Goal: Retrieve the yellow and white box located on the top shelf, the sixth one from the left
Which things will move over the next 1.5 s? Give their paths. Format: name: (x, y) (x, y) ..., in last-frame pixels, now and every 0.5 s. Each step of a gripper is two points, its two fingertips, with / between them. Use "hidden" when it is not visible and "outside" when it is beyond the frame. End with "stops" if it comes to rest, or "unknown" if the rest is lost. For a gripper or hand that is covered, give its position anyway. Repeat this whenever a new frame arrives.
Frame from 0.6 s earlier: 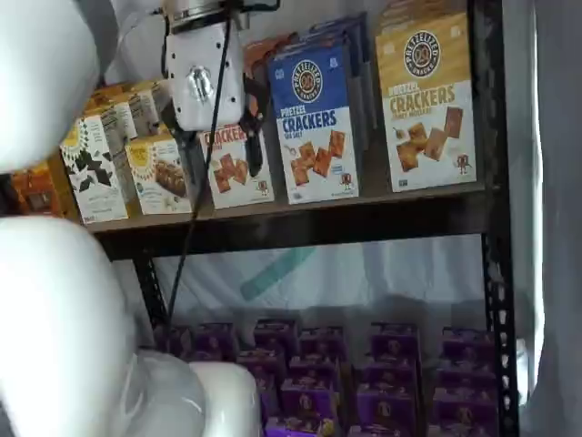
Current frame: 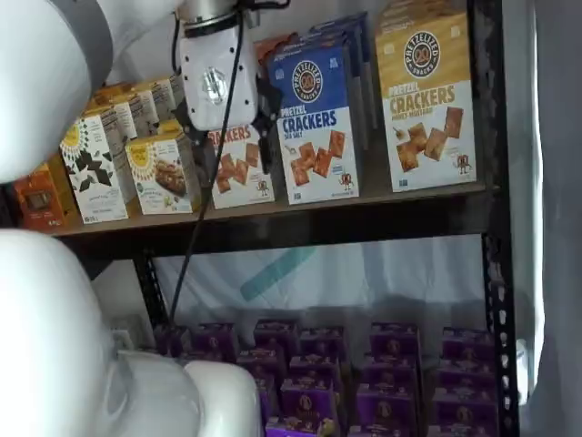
gripper: (214, 173)/(266, 169) (250, 163)/(303, 154) (281, 143)/(334, 132) (311, 120)/(365, 104)

